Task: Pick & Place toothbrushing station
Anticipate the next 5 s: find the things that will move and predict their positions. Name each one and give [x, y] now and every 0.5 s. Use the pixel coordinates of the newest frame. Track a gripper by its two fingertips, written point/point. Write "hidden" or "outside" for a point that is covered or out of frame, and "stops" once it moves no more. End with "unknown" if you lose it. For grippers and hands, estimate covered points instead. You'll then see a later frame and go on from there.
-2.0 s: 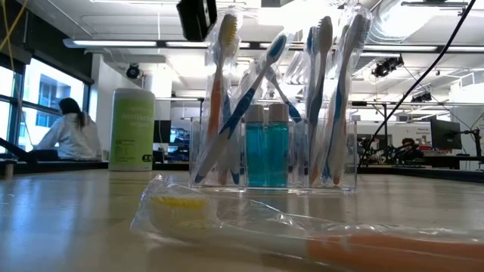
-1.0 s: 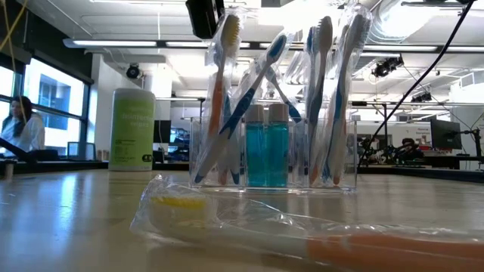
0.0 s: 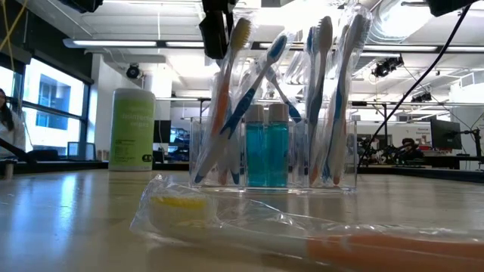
wrapped blue and white toothbrush: hidden hidden [247, 5] [195, 17] [198, 27] [209, 34] [217, 34] [212, 33] [204, 32] [215, 34] [228, 36]

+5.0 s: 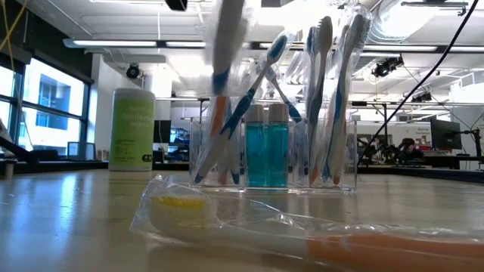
wrapped blue and white toothbrush: [228, 36] [250, 41] [263, 42] [273, 46] [334, 53] [366, 48] [336, 57] [332, 84] [341, 110] stops
robot's right gripper: outside outside outside outside outside outside outside [332, 19]/[332, 19] [330, 37]/[331, 40] [329, 23]/[330, 28] outside

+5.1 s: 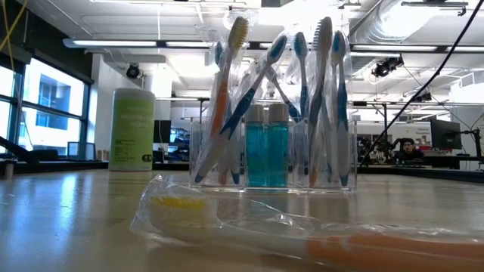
wrapped orange and white toothbrush: [318, 239] [318, 239] [318, 239] [318, 239] [318, 239] [317, 239] [317, 240] [316, 241] [324, 245] [284, 109] hidden
robot's left gripper: outside outside outside outside [184, 25]/outside [185, 148]/[151, 149] [190, 184]/[154, 186] [177, 225]/[137, 231] [166, 223]/[148, 225] [164, 166]/[164, 166] outside

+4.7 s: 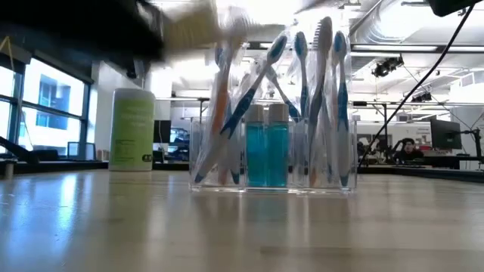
wrapped blue and white toothbrush: [342, 109] [342, 109] [342, 109] [342, 109] [342, 109] [342, 109] [342, 109] [342, 109] [355, 109] [369, 110] [374, 110]
wrapped orange and white toothbrush: [253, 17] hidden hidden hidden [256, 3] [210, 2] [216, 2] [145, 50] [184, 67] [222, 84] [240, 94]
clear organizer with toothbrushes and mouthwash: [273, 155] [273, 155] [273, 155] [273, 155] [273, 155] [273, 155] [273, 155] [273, 155] [288, 155] [303, 156] [309, 156]
robot's left gripper: [170, 55]/[170, 55] outside outside outside outside outside outside outside [130, 24]/[130, 24] [201, 15]/[201, 15] [230, 36]/[231, 36]

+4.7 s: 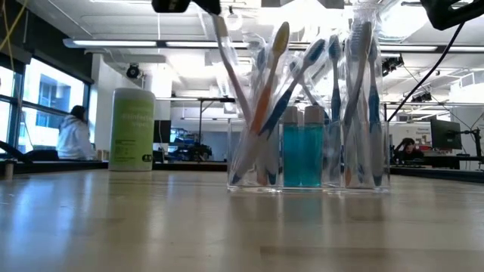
wrapped orange and white toothbrush: [237, 91] [241, 96] [244, 102] [246, 106] [244, 107] stops
robot's left gripper: [216, 16]/[216, 16] [237, 43]/[237, 43] [234, 46]/[240, 37] [243, 36]/[253, 22] outside outside outside [148, 15]/[148, 15] [142, 41]/[142, 41] [131, 76]/[131, 76] [118, 92]/[118, 92]
robot's right gripper: outside outside outside outside outside outside outside outside [436, 1]/[436, 1] [417, 46]/[417, 46] [416, 49]/[415, 49]

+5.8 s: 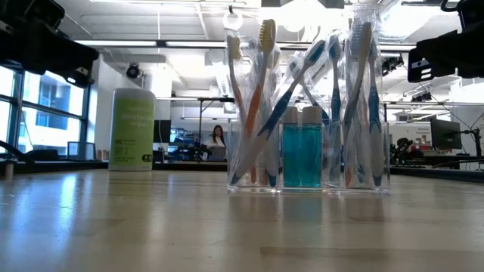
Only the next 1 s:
robot's left gripper: [96, 67]/[96, 67] [98, 76]/[98, 76] [105, 35]/[105, 35]

